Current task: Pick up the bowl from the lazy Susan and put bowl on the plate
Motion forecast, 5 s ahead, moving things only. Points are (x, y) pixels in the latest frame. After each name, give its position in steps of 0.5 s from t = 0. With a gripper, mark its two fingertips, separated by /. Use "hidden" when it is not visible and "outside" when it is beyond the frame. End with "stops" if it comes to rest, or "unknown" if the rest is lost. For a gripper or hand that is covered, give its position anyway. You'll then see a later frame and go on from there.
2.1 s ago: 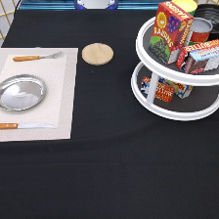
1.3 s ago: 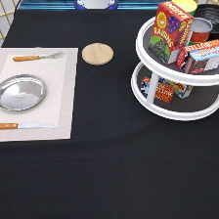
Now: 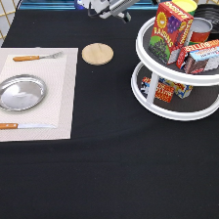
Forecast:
black bowl: (210, 21) (210, 21) (210, 21) (208, 20) (206, 19) (203, 19) (196, 17) stops
gripper: (130, 21)/(154, 5) (133, 32)/(155, 17) (134, 40)/(155, 26) (134, 45)/(155, 32) (133, 50)/(154, 38) (134, 57)/(155, 44) (134, 60)/(155, 47) (129, 45)/(151, 30) (128, 36)/(149, 21) (132, 38)/(153, 23) (130, 43)/(152, 30)

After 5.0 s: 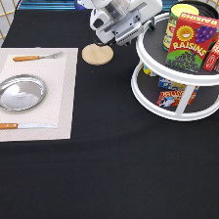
black bowl: (195, 17) (188, 17) (180, 20) (172, 22) (167, 24) stops
gripper: (130, 43)/(152, 30) (130, 48)/(152, 35) (130, 56)/(152, 43) (133, 64)/(156, 51) (137, 70)/(161, 56) (123, 59)/(146, 41) (119, 33)/(143, 11) (121, 23)/(145, 1) (122, 19)/(147, 2) (132, 17)/(160, 5) (134, 18)/(161, 11)

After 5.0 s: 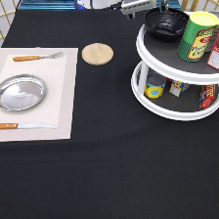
black bowl: (167, 24) (167, 24) (167, 24) (167, 24) (167, 19) (157, 8) (125, 13) (96, 18) (77, 26) (58, 42) (45, 59)
gripper: (134, 18)/(161, 11) (132, 24)/(159, 19) (133, 24)/(157, 20) (142, 22)/(153, 21) (147, 12)/(148, 12) outside (98, 8)/(99, 8) (72, 13)/(73, 13) (57, 19)/(58, 19) (50, 33)/(51, 33) (42, 48)/(42, 48)

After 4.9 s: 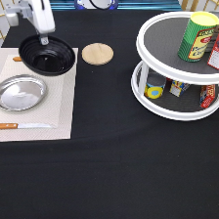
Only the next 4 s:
black bowl: (47, 55) (37, 72) (28, 82) (14, 79) (16, 82) (15, 87) (13, 88) (14, 88) (15, 89)
gripper: (44, 45)/(44, 45) (37, 59)/(38, 59) (34, 69)/(34, 69) (25, 66)/(25, 67) (27, 69)/(26, 70) (26, 75)/(26, 76) (27, 75)/(26, 76) (31, 62)/(22, 71) (32, 41)/(21, 52)

